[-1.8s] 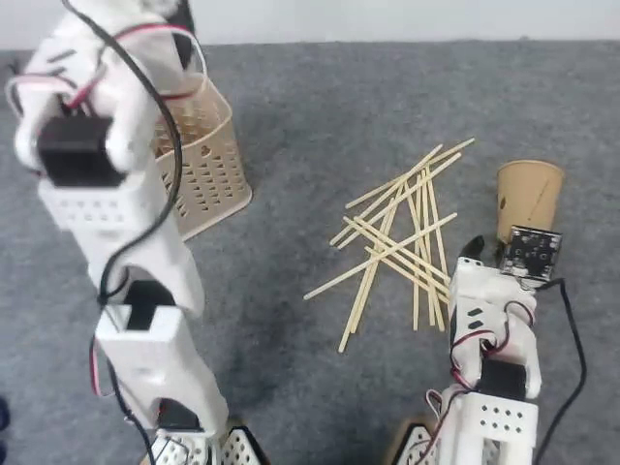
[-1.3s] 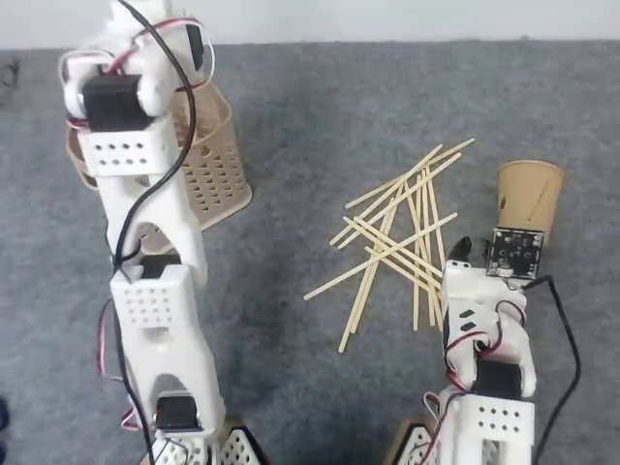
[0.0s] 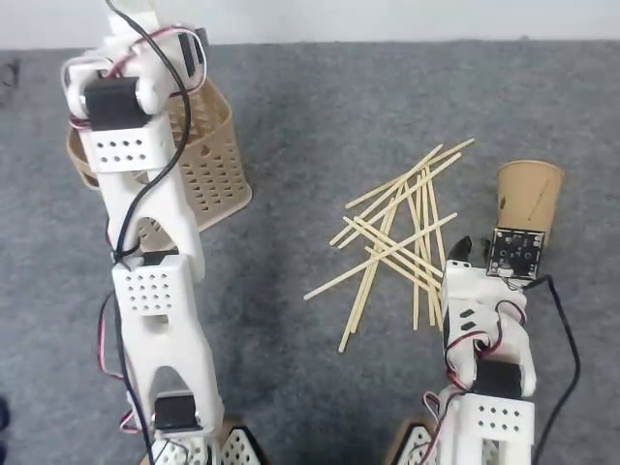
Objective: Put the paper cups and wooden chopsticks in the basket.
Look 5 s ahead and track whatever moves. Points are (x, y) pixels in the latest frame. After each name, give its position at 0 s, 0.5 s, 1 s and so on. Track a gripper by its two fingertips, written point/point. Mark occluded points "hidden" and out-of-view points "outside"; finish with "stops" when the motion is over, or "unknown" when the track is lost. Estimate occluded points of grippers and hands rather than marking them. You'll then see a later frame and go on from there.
left gripper: (163, 63)/(200, 41) (150, 39)/(199, 12) (105, 39)/(170, 19) (121, 174)/(190, 163) (133, 186)/(195, 176) (146, 198)/(200, 189) (158, 210)/(204, 202) (170, 219)/(216, 211) (179, 229)/(224, 222) stops
right gripper: (467, 236)/(486, 239) (467, 236)/(486, 239) (467, 236)/(486, 239) (455, 238)/(476, 240) (453, 238)/(474, 240) (451, 238)/(472, 240) (449, 238)/(470, 239) (449, 235)/(470, 238) (449, 235)/(470, 238) (467, 225)/(488, 229) (544, 184)/(568, 188)

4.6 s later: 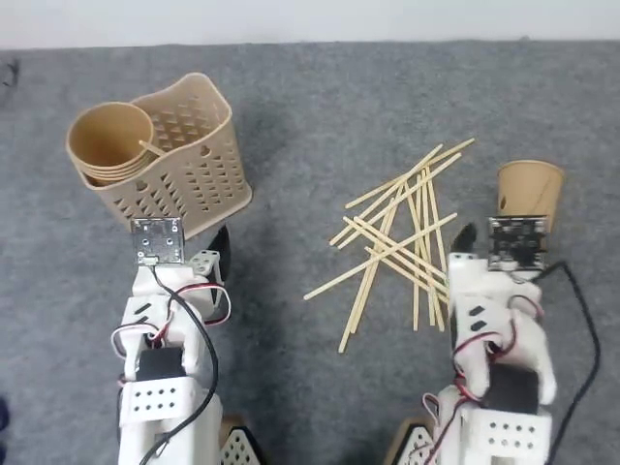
brown paper cup: (529, 204) (529, 204) (529, 204) (514, 203) (495, 204) (479, 207) (479, 207) (500, 217) (513, 233) (521, 250) (522, 253)
right gripper: (472, 223)/(493, 227) (562, 174)/(587, 178) (550, 172)/(575, 176) (541, 183)/(566, 185) (524, 182)/(549, 183) (486, 153)/(511, 147) (467, 174)/(491, 164) (494, 196)/(519, 186) (504, 219)/(530, 205) (506, 242)/(535, 225) (501, 259)/(531, 240)

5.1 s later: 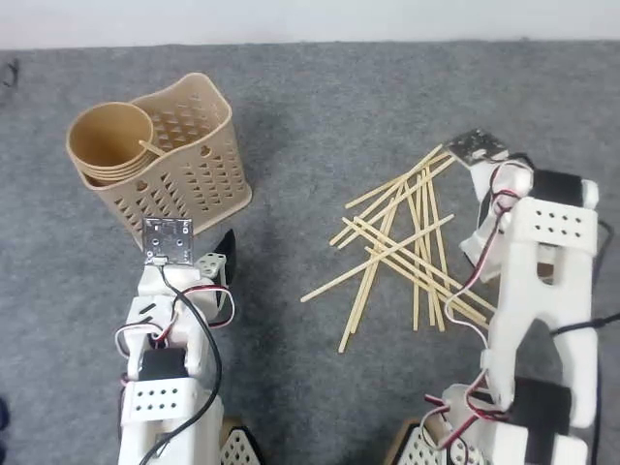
brown paper cup: (522, 254) (521, 253) (527, 251) (528, 259) (525, 262) (523, 203) (521, 144) (519, 85) (282, 69) (152, 85) (121, 99)
left gripper: (186, 232)/(232, 229) (186, 232)/(232, 229) (186, 232)/(232, 229) (186, 232)/(232, 229) (186, 232)/(232, 229) (186, 232)/(232, 229) (186, 232)/(232, 229) (186, 232)/(232, 229) (220, 241)/(240, 242) (233, 244)/(244, 247) (233, 244)/(244, 247)
right gripper: (502, 262)/(532, 242) (500, 258)/(532, 237) (509, 201)/(550, 172) (517, 247)/(556, 227) (511, 256)/(545, 238) (508, 208)/(541, 189) (505, 160)/(537, 139) (502, 111)/(533, 89) (271, 105)/(289, 84) (144, 121)/(153, 101) (111, 135)/(116, 115)

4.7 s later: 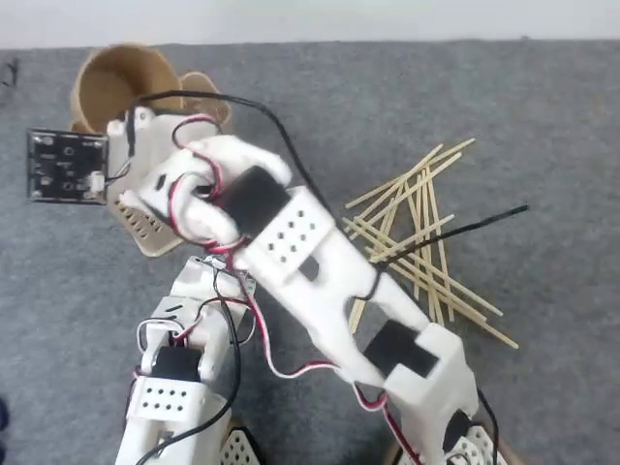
brown paper cup: (129, 100) (115, 98) (102, 97) (99, 96) (106, 97) (109, 114) (110, 138) stops
right gripper: (121, 134)/(127, 114) (104, 136)/(109, 116) (86, 137)/(90, 117) (79, 137)/(82, 117) (85, 136)/(86, 115) (87, 143)/(88, 112) (122, 148)/(128, 105) (259, 125)/(281, 90) (390, 142)/(424, 119) (397, 219)/(422, 193) (412, 258)/(422, 221)

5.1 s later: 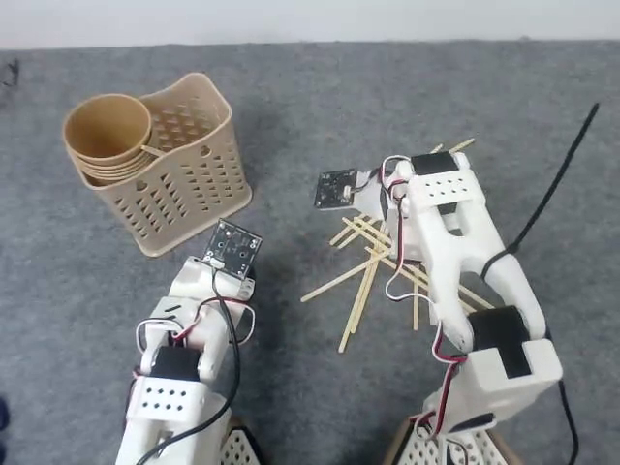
wooden chopstick: (377, 258) (372, 261) (379, 265) (380, 276) (380, 285) (378, 285) (376, 276) (374, 249) (345, 196) (345, 177) (351, 178)
wooden chopstick: (427, 265) (425, 265) (440, 259) (439, 269) (435, 276) (419, 271) (403, 268) (396, 232) (364, 148) (250, 83) (169, 57)
wooden chopstick: (415, 268) (417, 261) (418, 264) (418, 263) (421, 267) (432, 282) (425, 274) (414, 238) (374, 157) (276, 101) (193, 76)
wooden chopstick: (441, 296) (438, 294) (436, 305) (436, 305) (436, 305) (435, 306) (431, 304) stops
wooden chopstick: (424, 256) (424, 256) (421, 255) (421, 255) (420, 255) (413, 254) stops
right gripper: (412, 260)/(422, 223) (410, 269)/(419, 234) (422, 271)/(430, 237) (429, 277)/(436, 243) (432, 282)/(438, 251) (420, 285)/(425, 266) (412, 273)/(414, 264) (404, 239)/(407, 228) (369, 160)/(375, 149) (259, 95)/(266, 85) (167, 61)/(174, 51)

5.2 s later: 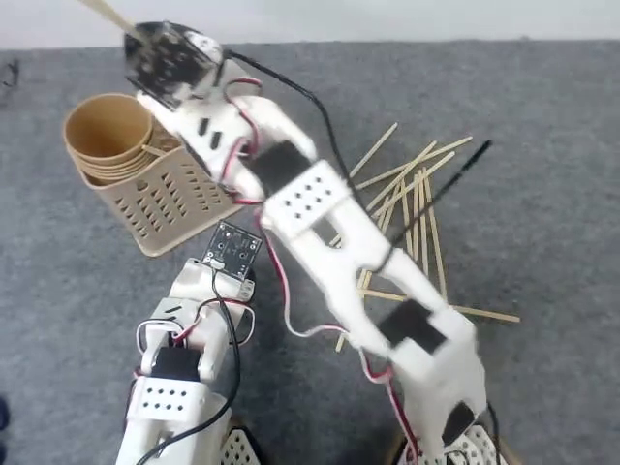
wooden chopstick: (160, 53) (154, 57) (152, 57) hidden (165, 134) stops
wooden chopstick: (174, 70) (167, 71) (165, 71) hidden (174, 144) stops
wooden chopstick: (430, 303) (430, 303) (430, 303) (430, 303) (430, 303) (430, 303) (430, 303) (429, 304) (426, 306) (419, 310) (417, 313)
wooden chopstick: (411, 251) (411, 251) (411, 251) (411, 251) hidden (411, 251) (410, 251) (409, 251) (404, 250) (391, 247) (384, 245)
right gripper: (147, 52)/(155, 43) (158, 68)/(165, 59) (161, 83)/(174, 71) (162, 105)/(185, 85) (242, 107)/(271, 83) (368, 142)/(398, 122) (413, 186)/(443, 170) (408, 215)/(438, 200) (404, 229)/(433, 215) (400, 219)/(430, 207) (398, 212)/(426, 202)

